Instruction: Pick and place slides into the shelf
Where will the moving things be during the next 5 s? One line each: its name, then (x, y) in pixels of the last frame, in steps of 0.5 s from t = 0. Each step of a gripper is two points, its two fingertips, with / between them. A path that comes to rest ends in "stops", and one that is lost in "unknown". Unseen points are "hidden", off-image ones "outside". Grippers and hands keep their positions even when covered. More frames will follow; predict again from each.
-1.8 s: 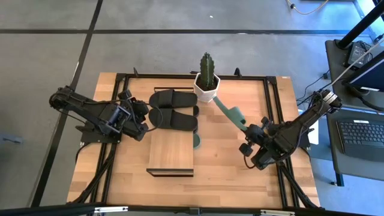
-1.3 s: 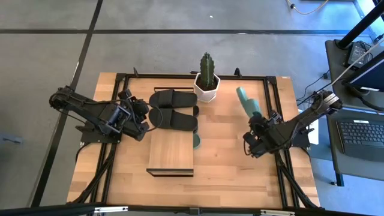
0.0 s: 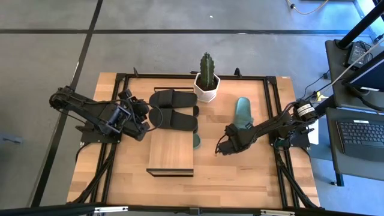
robot's right gripper: (236, 138)/(239, 135) (234, 140)/(240, 136) (233, 146)/(241, 139) (228, 146)/(233, 136) (222, 129)/(226, 119) (235, 114)/(238, 105) (236, 114)/(237, 106) (243, 125)/(243, 119) (243, 130)/(245, 124) (241, 129)/(244, 124) (238, 128)/(241, 123)

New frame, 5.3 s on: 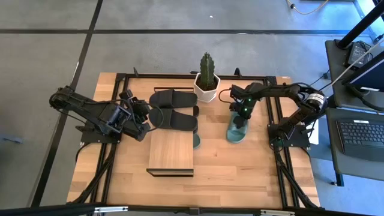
teal slide sandal: (239, 121) (237, 124) (235, 127) (217, 145) (208, 157) (206, 159) stops
robot's right gripper: (238, 128)/(240, 125) (233, 129)/(233, 129) (229, 131)/(230, 131) (211, 147)/(211, 147) (195, 159)/(195, 159) (190, 161)/(191, 161) (190, 162)/(191, 162) (188, 164)/(191, 163) (191, 164)/(194, 163) (207, 156)/(211, 154) (235, 155)/(239, 150)

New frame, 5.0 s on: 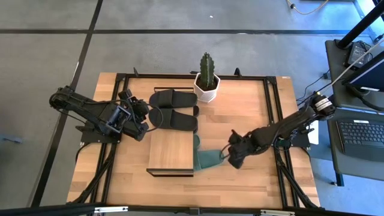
teal slide sandal: (205, 160) (205, 160) (205, 160) (205, 160) (205, 160) (205, 160) (205, 160) (203, 160) (198, 163) (190, 165) (185, 166)
robot's left gripper: (142, 100)/(146, 107) (140, 110)/(142, 117) (141, 125)/(143, 132) (142, 140)/(143, 146) (147, 148)/(147, 154) (150, 146)/(150, 152) (151, 143)/(151, 149) stops
robot's right gripper: (235, 155)/(239, 150) (233, 153)/(235, 147) (231, 148)/(232, 143) (228, 147)/(230, 142) (228, 147)/(230, 142) (228, 147)/(230, 142) (229, 147)/(230, 141) (226, 154)/(226, 148) (220, 158)/(220, 152) (212, 162)/(212, 156) (205, 165)/(205, 159)

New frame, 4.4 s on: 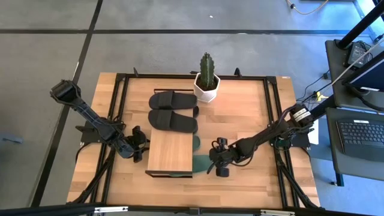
teal slide sandal: (191, 165) (186, 166) (180, 167) stops
robot's left gripper: (151, 142)/(152, 148) (151, 142)/(152, 148) (151, 142)/(152, 148) (152, 141)/(152, 147) (151, 142)/(152, 148) (150, 141)/(151, 147) (148, 122)/(150, 127) (148, 110)/(151, 116) (145, 104)/(147, 110) stops
robot's right gripper: (213, 162)/(213, 156) (206, 165)/(206, 159) (204, 166)/(203, 160) (202, 166)/(202, 160) (208, 164)/(208, 158) (208, 150)/(208, 144) (213, 133)/(213, 127) (222, 122)/(222, 116) (229, 119)/(230, 113) (231, 115)/(232, 109) (233, 109)/(235, 104)

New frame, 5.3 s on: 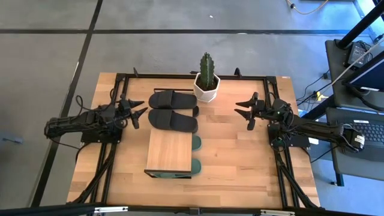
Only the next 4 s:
robot's left gripper: (145, 103)/(148, 108) (143, 98)/(147, 104) (141, 96)/(145, 101) stops
robot's right gripper: (234, 109)/(236, 104) (234, 110)/(235, 104) (234, 110)/(235, 105) (238, 105)/(239, 100) (243, 103)/(245, 98) stops

